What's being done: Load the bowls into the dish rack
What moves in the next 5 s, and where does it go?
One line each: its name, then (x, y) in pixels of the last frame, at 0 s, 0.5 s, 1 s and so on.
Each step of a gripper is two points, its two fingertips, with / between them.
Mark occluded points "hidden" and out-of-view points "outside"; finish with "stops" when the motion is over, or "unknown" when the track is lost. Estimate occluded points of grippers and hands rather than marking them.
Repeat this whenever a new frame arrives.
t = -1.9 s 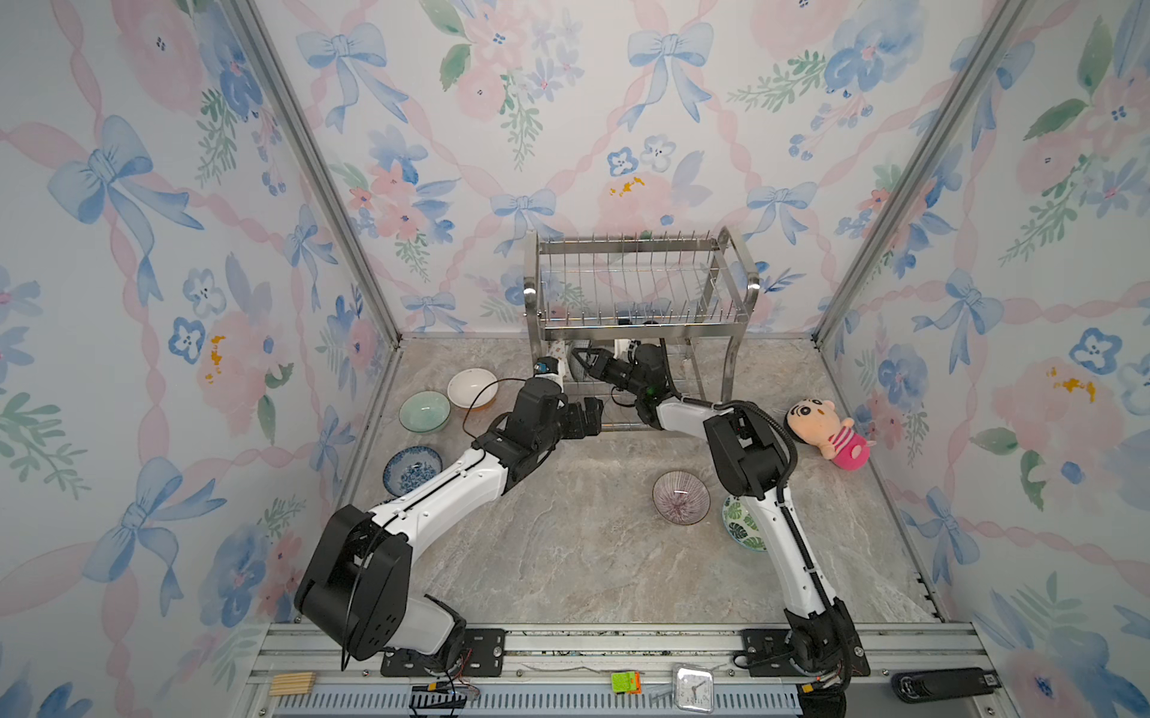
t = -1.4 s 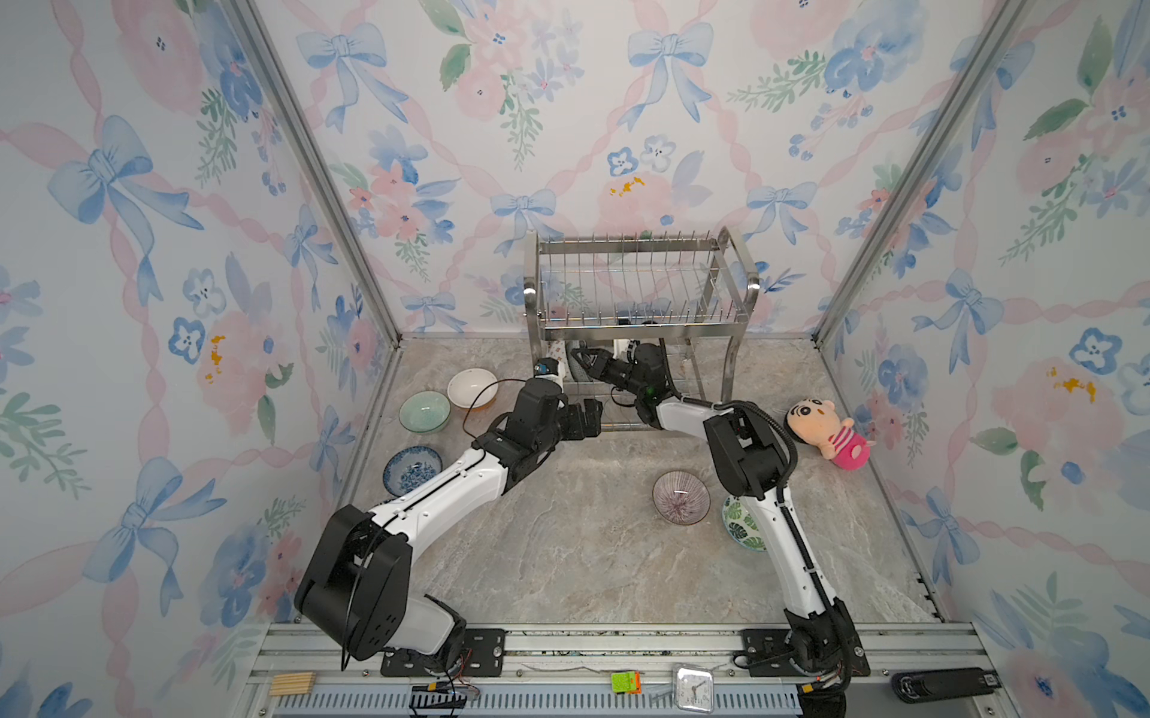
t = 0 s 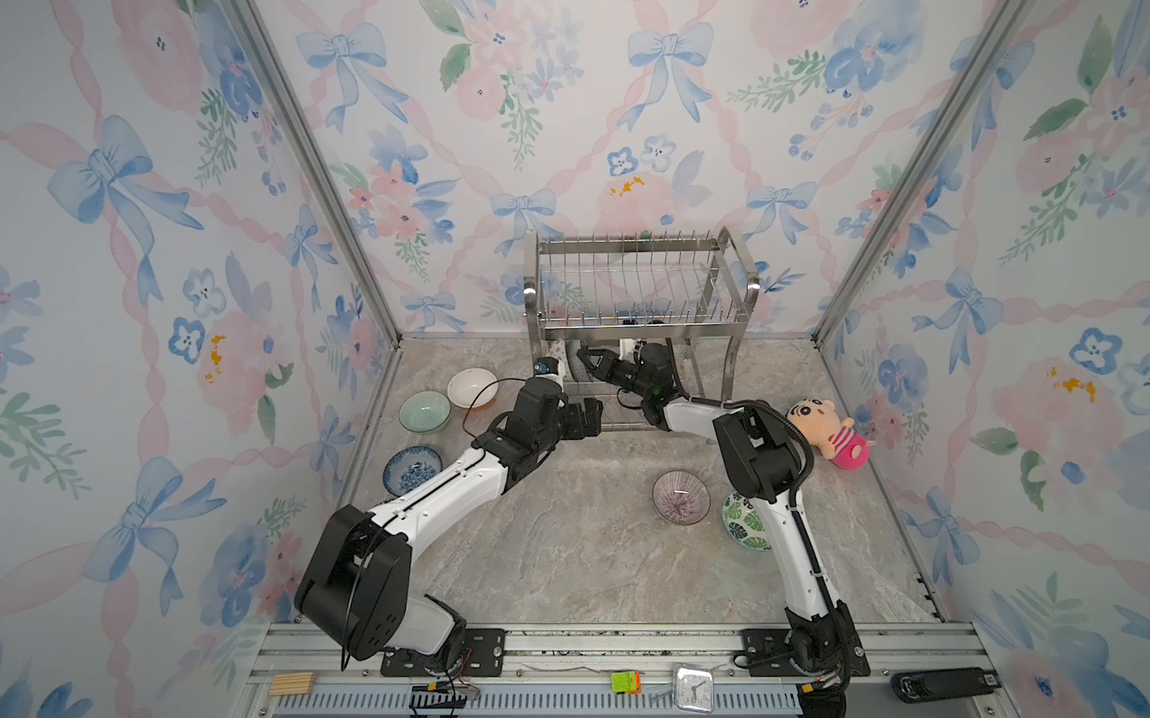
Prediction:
purple bowl: (681, 497) (681, 497) (681, 497) (681, 497) (681, 497) (681, 497) (681, 497) (681, 497) (681, 497) (668, 495) (635, 486)
robot's left gripper: (560, 407)/(602, 405) (560, 407)/(602, 405) (560, 407)/(602, 405) (559, 404)/(601, 401) (561, 419)/(604, 416) (551, 444)/(592, 438) (562, 463)/(601, 460) (580, 485)/(617, 486) (593, 486)/(630, 489) (595, 481)/(633, 483) (567, 470)/(603, 466)
robot's right gripper: (579, 351)/(582, 353) (585, 352)/(589, 354) (596, 360)/(600, 361) (607, 366)/(612, 367) (605, 383)/(614, 384) (616, 407)/(633, 406) (635, 436)/(677, 429) (678, 476)/(720, 470) (690, 495)/(714, 491) (688, 494)/(692, 493) (646, 480)/(649, 479)

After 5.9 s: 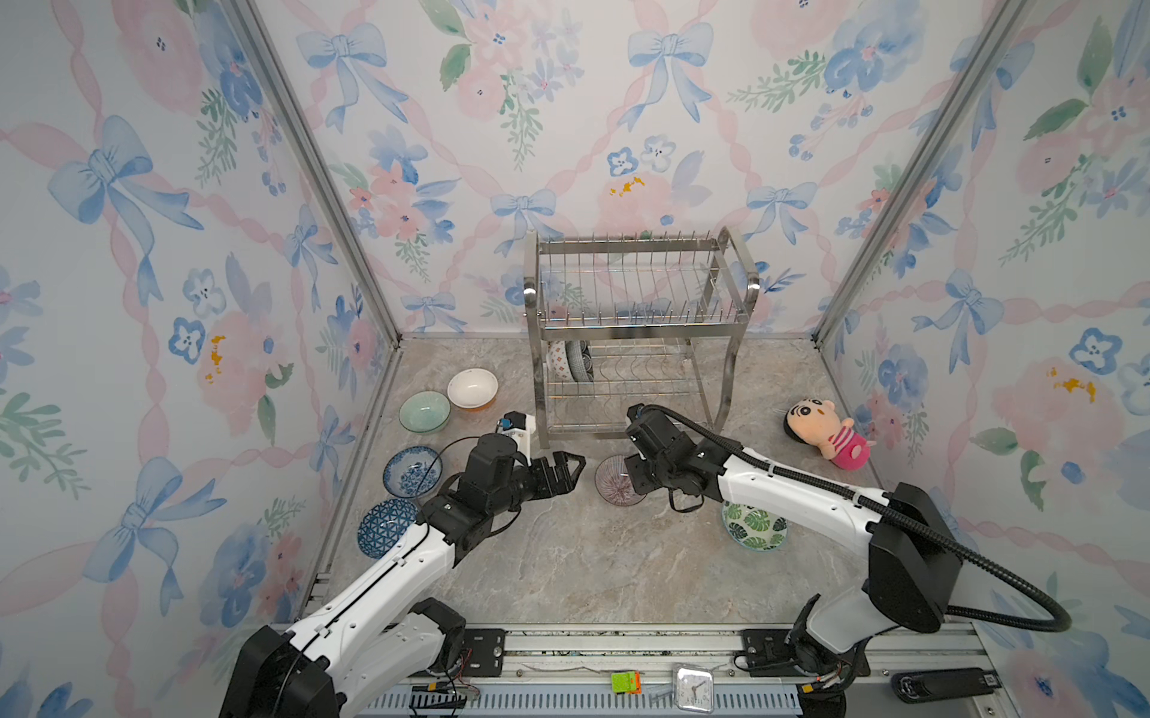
purple bowl: (624, 481) (614, 480) hidden hidden (641, 416) (631, 399) (619, 378) (606, 365) (600, 362) stops
robot's left gripper: (548, 468)/(584, 461) (531, 477)/(563, 465) (529, 485)/(560, 472) (531, 481)/(562, 468) (567, 464)/(600, 458) (578, 412)/(618, 405) (577, 418)/(618, 413) (572, 419)/(613, 413) stops
robot's right gripper: (629, 471)/(650, 462) (586, 496)/(604, 485) (594, 498)/(599, 495) (598, 487)/(600, 485) (627, 430)/(629, 430) (622, 399)/(624, 399) (612, 369)/(614, 370) (602, 357)/(604, 357) (601, 346)/(602, 347) (594, 341)/(595, 342) (592, 342)/(592, 343)

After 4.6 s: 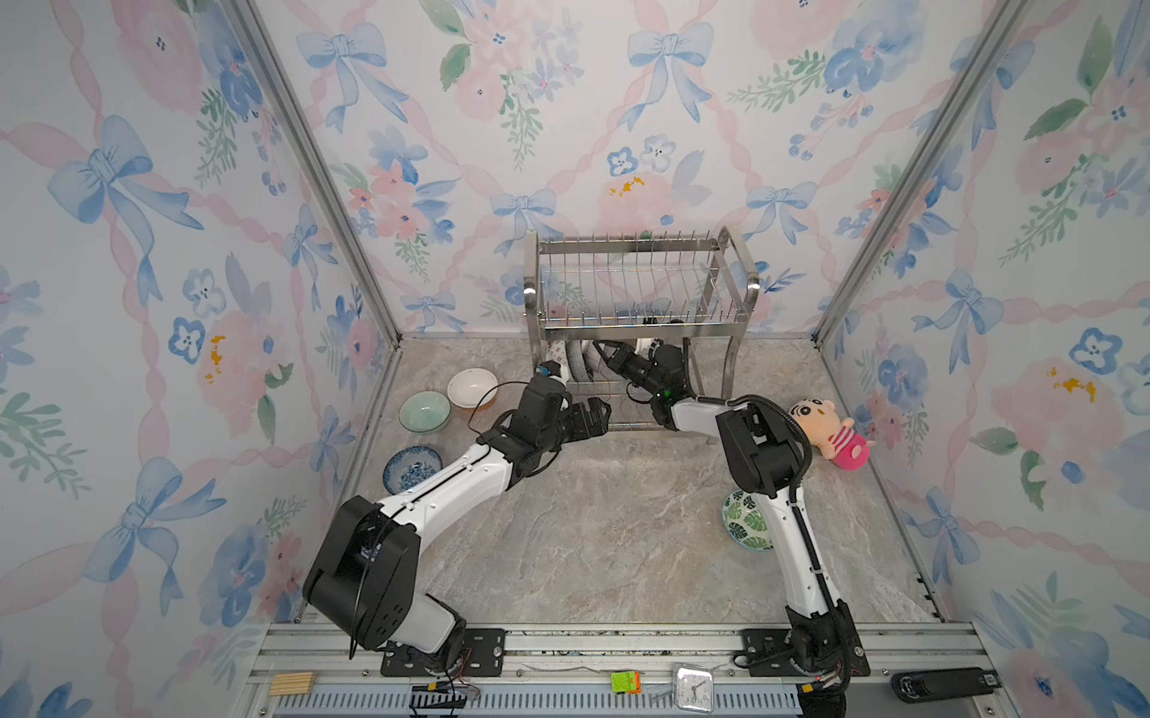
robot's right gripper: (593, 341)/(594, 342) (591, 343)/(592, 344) (590, 347)/(591, 348) (591, 351)/(592, 352) (591, 352)/(593, 354) (591, 353)/(593, 355) (594, 355)/(597, 357) (596, 355)/(600, 358) (605, 360)/(610, 364) (613, 365)/(620, 369) (614, 375)/(627, 378)

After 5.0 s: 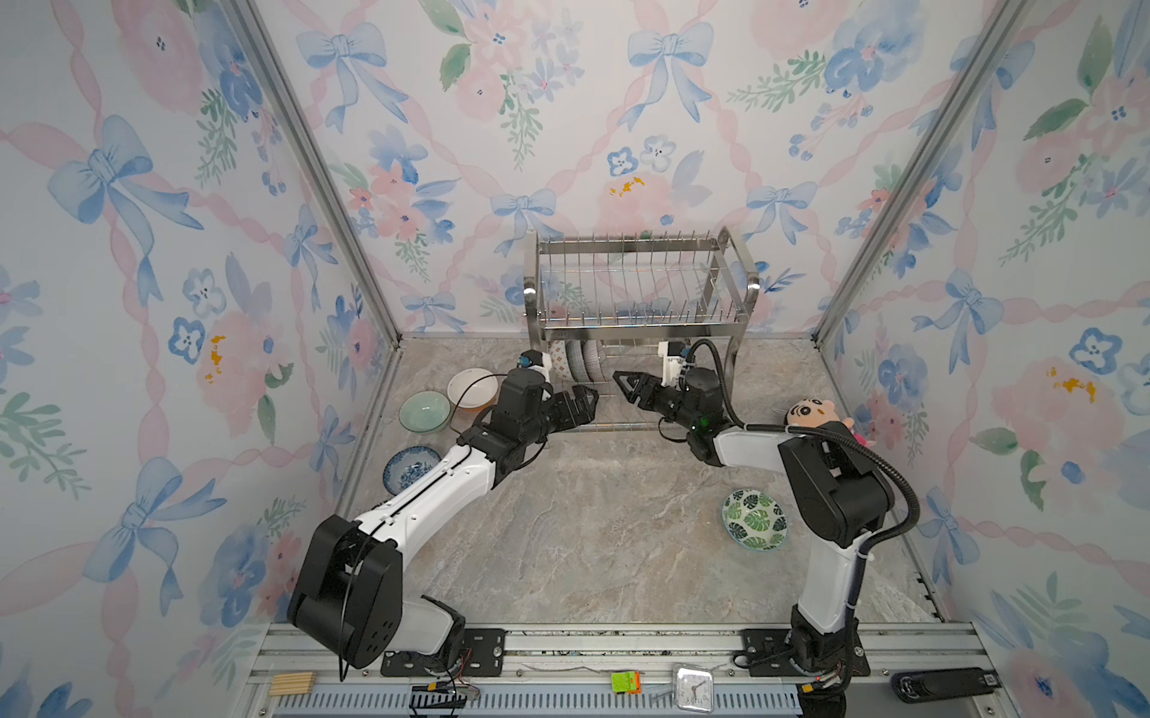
green leaf-patterned bowl: (755, 519) (755, 519) (755, 519) (755, 519) (755, 519) (755, 519) (737, 511) (691, 491) (644, 488) (632, 482) (630, 479)
robot's left gripper: (560, 405)/(598, 395) (562, 404)/(602, 397) (548, 447)/(588, 441) (589, 466)/(630, 470) (616, 464)/(658, 473) (614, 462)/(656, 471) (609, 460)/(651, 468) (589, 452)/(631, 456) (557, 456)/(596, 452) stops
robot's right gripper: (614, 375)/(627, 378) (606, 396)/(635, 393) (633, 429)/(673, 419) (722, 463)/(771, 470) (763, 494)/(807, 521) (745, 513)/(779, 537) (741, 511)/(759, 523) (713, 496)/(716, 497) (664, 491)/(667, 491) (643, 478)/(650, 478) (644, 472)/(661, 470)

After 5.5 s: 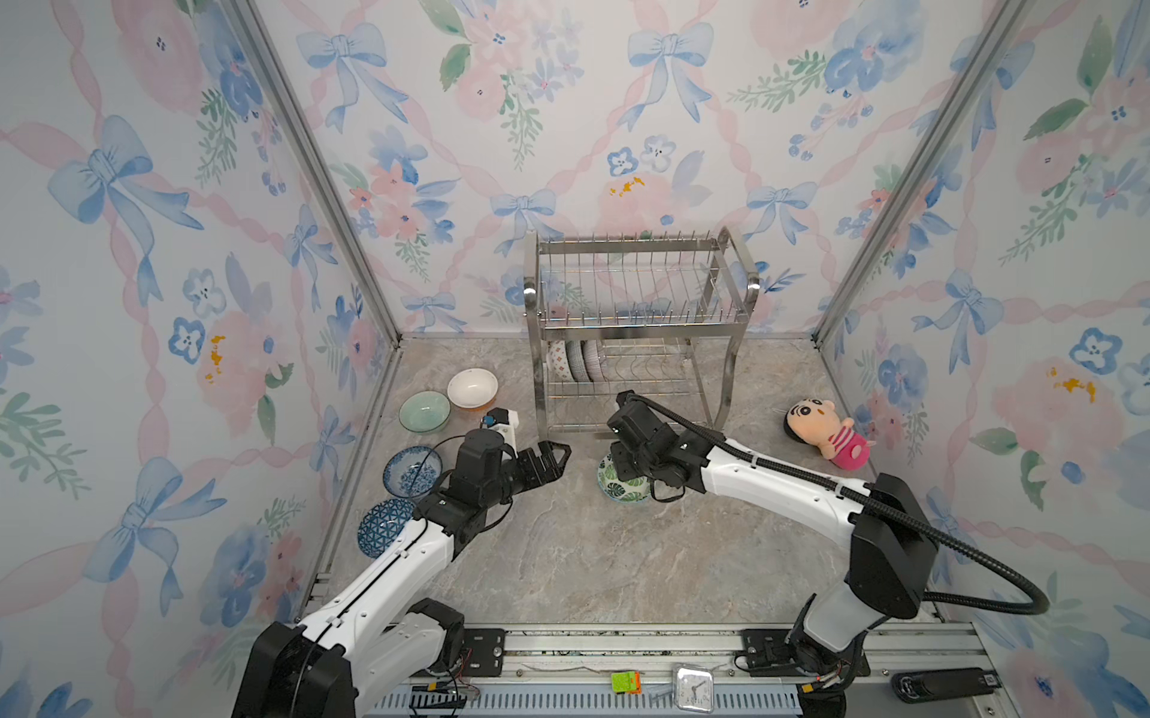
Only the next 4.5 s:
green leaf-patterned bowl: (627, 476) (622, 476) hidden hidden hidden (652, 425) (647, 398) (629, 377) (621, 365) (620, 363)
robot's left gripper: (536, 462)/(570, 450) (526, 485)/(551, 465) (528, 491)/(551, 470) (527, 491)/(551, 470) (528, 489)/(552, 468) (551, 450)/(583, 439) (572, 429)/(609, 419) (581, 420)/(618, 408) (580, 413)/(617, 403) (577, 412)/(613, 401)
robot's right gripper: (617, 455)/(635, 449) (592, 481)/(607, 474) (598, 488)/(607, 483) (605, 479)/(607, 478) (602, 478)/(605, 477) (636, 431)/(638, 430) (635, 394)/(637, 394) (619, 370)/(621, 370) (613, 356)/(615, 357) (616, 353)/(617, 353)

